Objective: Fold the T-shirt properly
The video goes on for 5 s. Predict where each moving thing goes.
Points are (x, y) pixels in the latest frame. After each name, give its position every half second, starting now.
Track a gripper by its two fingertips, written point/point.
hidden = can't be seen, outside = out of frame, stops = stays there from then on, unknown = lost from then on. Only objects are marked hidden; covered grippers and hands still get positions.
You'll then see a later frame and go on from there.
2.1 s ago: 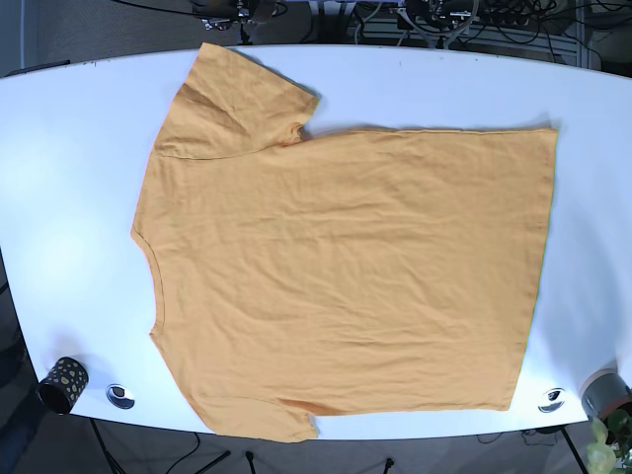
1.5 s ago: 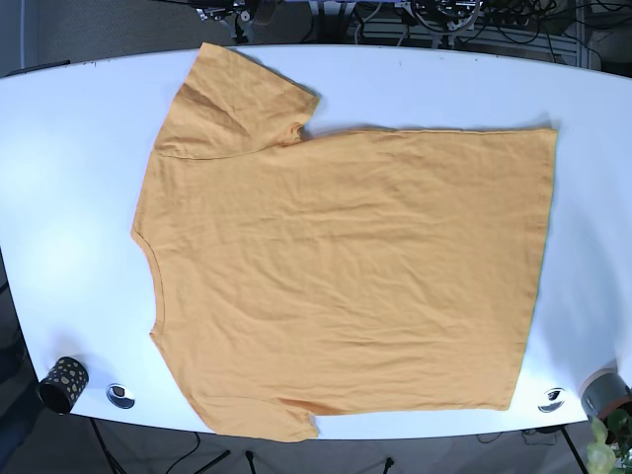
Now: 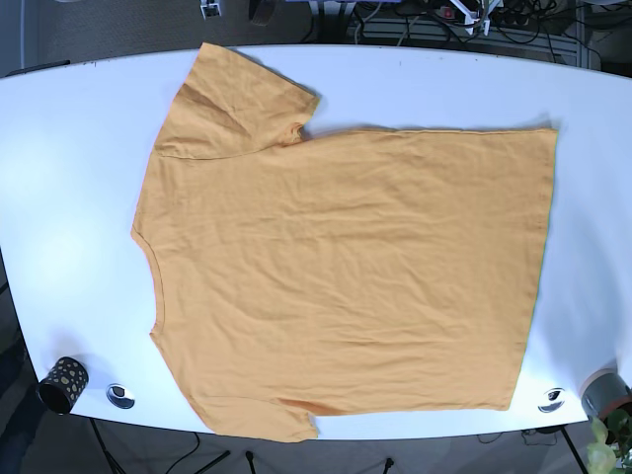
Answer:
robot's left gripper: (468, 5)/(437, 2) outside outside outside (530, 51)/(492, 42) (529, 94)/(491, 81) (542, 114)/(490, 98) (564, 120)/(512, 108) (566, 107)/(518, 99) (566, 106)/(518, 99) (583, 108)/(553, 109)
robot's right gripper: outside outside outside outside (226, 27)/(200, 30) (226, 73)/(201, 76) (231, 97)/(193, 100) (198, 110)/(167, 107) (202, 97)/(175, 93) (225, 91)/(212, 89) (219, 87)/(219, 87)

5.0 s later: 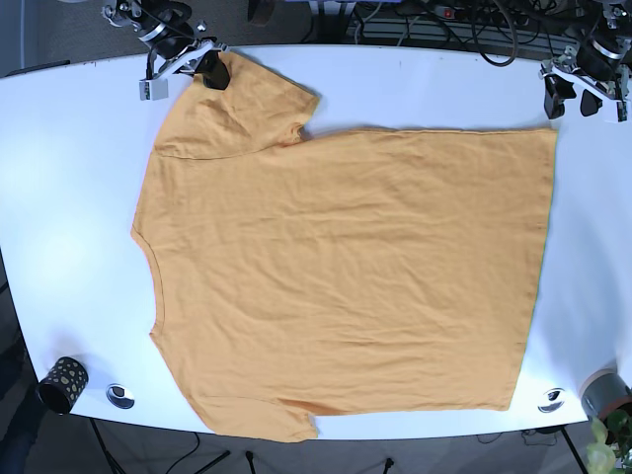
orange T-shirt: (334, 261) (334, 261) (334, 261) (334, 261) (336, 258) (346, 235) (351, 236) (353, 255) (354, 271) (354, 277) (354, 280)
robot's left gripper: (583, 108)/(553, 109) (564, 107)/(539, 111) (566, 123)/(532, 128) (544, 140)/(524, 144) (531, 135)/(531, 135) (544, 101)/(544, 101) (546, 136)/(545, 136) (548, 182)/(547, 182) (558, 216)/(558, 216) (560, 238)/(559, 238) (557, 248)/(557, 248)
robot's right gripper: (219, 87)/(219, 87) (219, 88)/(218, 88) (219, 88)/(218, 88) (219, 93)/(218, 93) (218, 97)/(218, 97) (221, 67)/(220, 67) (218, 87)/(218, 87) (208, 162)/(208, 163) (201, 221)/(200, 221) (210, 253)/(209, 253) (205, 269)/(204, 269)

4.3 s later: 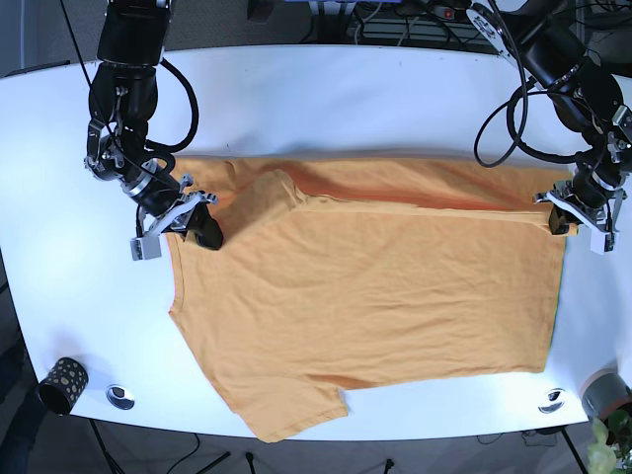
orange T-shirt: (354, 276) (354, 279) (354, 281) (354, 282) (354, 282) (354, 282) (355, 282) (353, 272) (349, 240) (355, 203) (355, 194)
robot's left gripper: (557, 231)/(557, 231) (556, 240)/(555, 240) (566, 256)/(526, 254) (587, 239)/(540, 233) (581, 207)/(535, 198) (576, 201)/(535, 195) (566, 199)/(554, 198) (553, 189)/(552, 189) (557, 147)/(555, 146) (577, 117)/(575, 116) (595, 123)/(569, 114)
robot's right gripper: (214, 243)/(213, 243) (206, 265)/(206, 265) (218, 272)/(179, 273) (176, 225)/(134, 227) (174, 188)/(134, 189) (172, 187)/(161, 187) (181, 186)/(180, 186) (179, 175)/(177, 175) (164, 132)/(163, 132) (164, 92)/(163, 92) (177, 81)/(154, 82)

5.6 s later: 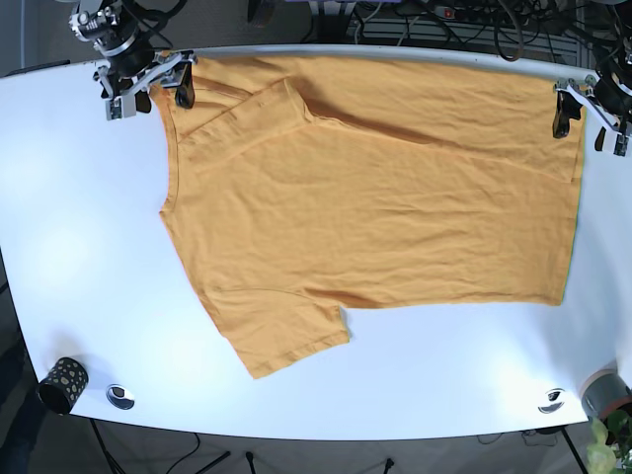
robot's left gripper: (598, 153)/(561, 140) (585, 211)/(546, 199) (583, 254)/(546, 249) (575, 268)/(541, 266) (590, 274)/(556, 273) (603, 279)/(569, 279) (588, 294)/(549, 297) (583, 288)/(544, 294) (570, 277)/(532, 283) (532, 285)/(529, 286) (532, 292)/(530, 292)
robot's right gripper: (182, 108)/(145, 111) (175, 178)/(137, 183) (179, 232)/(143, 237) (181, 277)/(148, 277) (208, 288)/(177, 284) (238, 292)/(212, 292) (224, 289)/(222, 289) (224, 289)/(222, 289) (224, 289)/(222, 289) (224, 289)/(222, 289) (210, 309)/(208, 309)

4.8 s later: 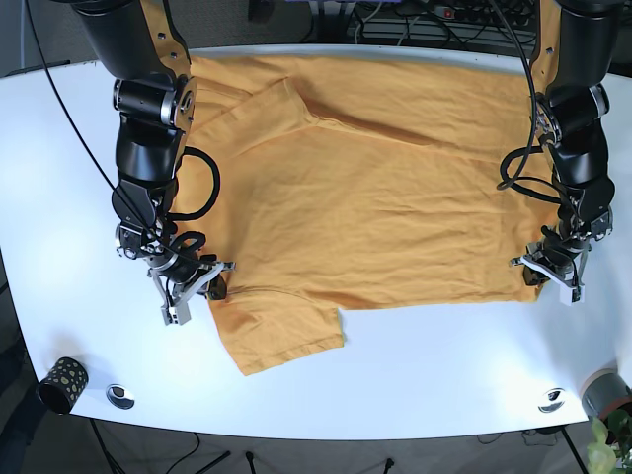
orange T-shirt: (355, 191) (357, 189) (358, 177) (357, 153) (355, 140) (356, 137) (357, 134) (357, 132) (358, 132) (360, 135) (360, 137)
robot's left gripper: (532, 285)/(531, 285) (543, 301)/(542, 301) (547, 261)/(546, 261) (563, 221)/(561, 221) (570, 170)/(568, 170) (593, 175)/(553, 164) (574, 178)/(534, 163) (579, 164)/(540, 150) (573, 163)/(542, 152) (573, 166)/(542, 156) (557, 177)/(527, 167)
robot's right gripper: (219, 293)/(217, 293) (197, 303)/(196, 303) (180, 258)/(179, 259) (180, 211)/(178, 212) (190, 166)/(188, 166) (204, 157)/(161, 167) (212, 212)/(170, 221) (231, 222)/(193, 230) (252, 223)/(217, 233) (238, 226)/(237, 226) (228, 202)/(227, 202)

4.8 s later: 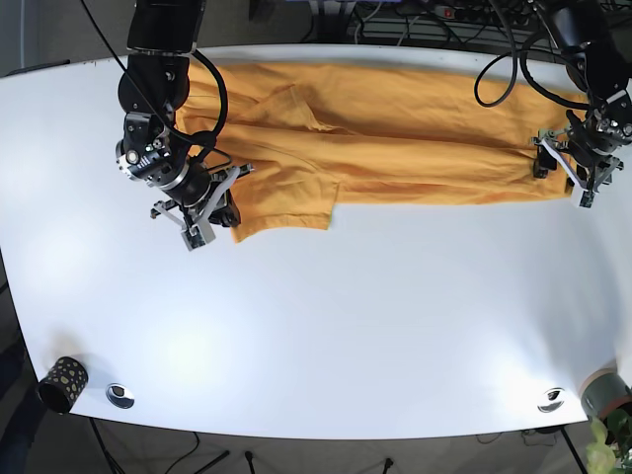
orange T-shirt: (361, 138) (359, 135) (356, 134) (353, 134) (351, 137) (347, 161) (345, 190) (345, 190) (345, 190) (341, 190) (322, 191)
robot's left gripper: (564, 174)/(534, 164) (554, 183)/(524, 172) (555, 183)/(524, 172) (555, 188)/(522, 177) (561, 198)/(525, 186) (557, 191)/(523, 181) (547, 218)/(511, 208) (578, 198)/(539, 194) (555, 197)/(520, 199) (528, 191)/(526, 191) (451, 213)/(448, 212)
robot's right gripper: (231, 218)/(230, 218) (224, 175)/(223, 176) (196, 147)/(195, 148) (197, 133)/(158, 137) (242, 126)/(207, 136) (233, 152)/(198, 161) (211, 181)/(176, 189) (213, 181)/(178, 189) stops

